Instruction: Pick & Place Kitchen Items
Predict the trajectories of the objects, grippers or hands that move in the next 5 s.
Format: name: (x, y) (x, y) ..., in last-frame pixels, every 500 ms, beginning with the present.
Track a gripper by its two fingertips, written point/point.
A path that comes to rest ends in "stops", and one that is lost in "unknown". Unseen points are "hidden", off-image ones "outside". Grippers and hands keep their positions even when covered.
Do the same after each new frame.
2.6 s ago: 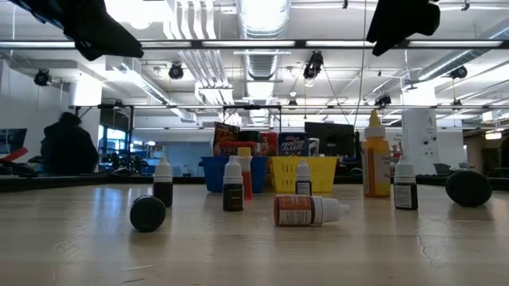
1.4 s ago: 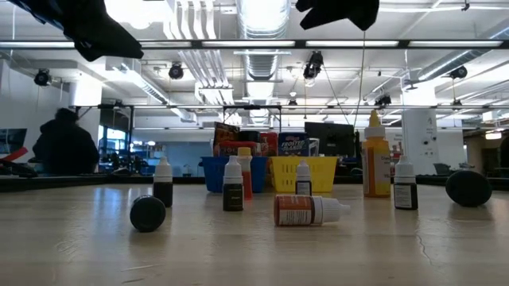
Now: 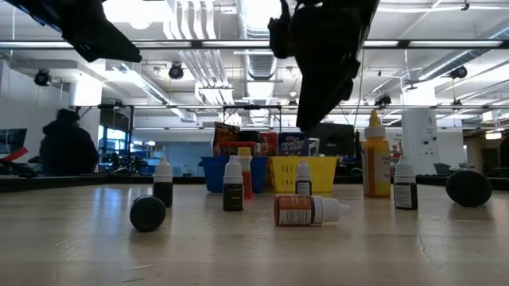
small dark dropper bottle with white cap: (303, 180) (303, 180) (303, 180) (303, 180) (306, 180) (307, 180) (307, 180) (306, 176) (299, 157) (292, 139) (286, 128)
robot's right gripper: (300, 128)/(303, 132) (303, 150)/(307, 153) (298, 165)/(302, 168) (296, 170)/(300, 173) (297, 186)/(299, 187) (296, 185)/(301, 186) (305, 184)/(308, 185) (302, 174)/(306, 176) (302, 174)/(304, 175) (296, 151)/(298, 152) (281, 123)/(284, 125)

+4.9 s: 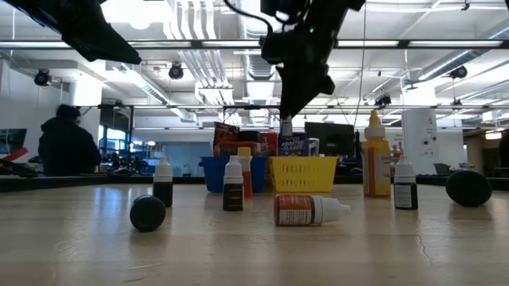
small dark dropper bottle with white cap: (286, 124) (283, 147) (283, 161) (287, 170) hidden hidden hidden hidden hidden hidden hidden
robot's right gripper: (283, 118)/(286, 120) (275, 142)/(279, 143) (277, 161)/(281, 161) (278, 172)/(283, 172) (275, 165)/(284, 166) (265, 118)/(272, 121) (252, 20)/(255, 26) outside outside (381, 3)/(375, 23) (406, 104)/(401, 113)

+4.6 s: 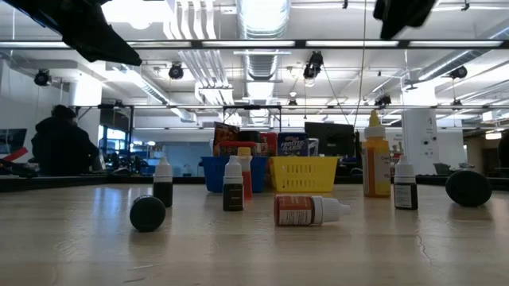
small dark dropper bottle with white cap: (405, 184) (405, 184) (405, 184) (405, 184) (404, 184) (402, 184) (327, 126) (308, 131) (295, 144) (292, 157) (292, 162)
robot's right gripper: (394, 22)/(388, 40) (409, 122)/(404, 130) (401, 140)/(396, 147) (405, 188)/(400, 188) (402, 180)/(399, 182) (395, 179)/(394, 180) (321, 119)/(322, 123) (288, 109)/(291, 112) (294, 146)/(297, 147) (290, 156)/(293, 157) (283, 157)/(287, 158)

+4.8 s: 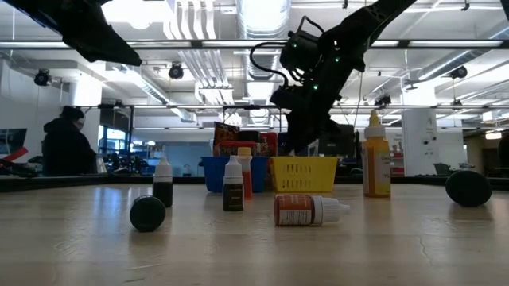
small dark dropper bottle with white cap: (290, 157) (295, 170) (295, 173) (294, 174) hidden hidden hidden hidden hidden hidden hidden
robot's right gripper: (284, 153)/(288, 154) (288, 170)/(291, 170) (289, 174)/(293, 174) (284, 171)/(293, 171) (283, 159)/(289, 159) (275, 150)/(282, 150) (267, 135)/(273, 136) (271, 101)/(275, 102) (268, 75)/(271, 76) (268, 64)/(272, 67) (265, 44)/(267, 46)

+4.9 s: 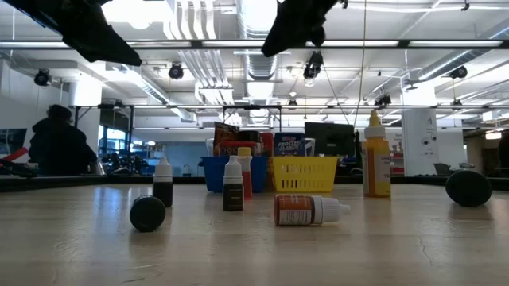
robot's right gripper: (263, 52)/(265, 53) (282, 48)/(283, 50) (299, 26)/(300, 28) (332, 41)/(333, 43) (336, 40)/(337, 42) (321, 18)/(321, 18) (248, 85)/(253, 90) (238, 125)/(249, 131) (234, 145)/(247, 151) (230, 144)/(241, 149) (237, 152)/(246, 156)

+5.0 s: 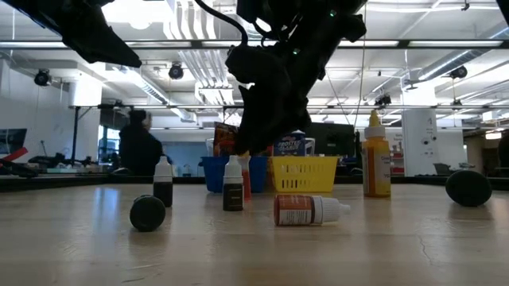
red liquid bottle with orange cap: (243, 173) (243, 173) (263, 148) (303, 109) (307, 152) (304, 166) hidden hidden hidden hidden hidden
robot's left gripper: (140, 63)/(138, 59) (140, 63)/(138, 58) (140, 64)/(138, 59) (140, 64)/(138, 59) (140, 64)/(138, 59) (140, 64)/(138, 59) (139, 70)/(136, 66) (132, 93)/(129, 91) (158, 37)/(156, 30) outside outside
robot's right gripper: (237, 152)/(246, 156) (239, 154)/(243, 156) (265, 119)/(267, 121) (304, 101)/(306, 102) (303, 144)/(306, 145) (298, 160)/(301, 160) (298, 161)/(303, 161) (289, 150)/(298, 151) (279, 111)/(286, 113) (275, 64)/(280, 67) (292, 26)/(293, 30)

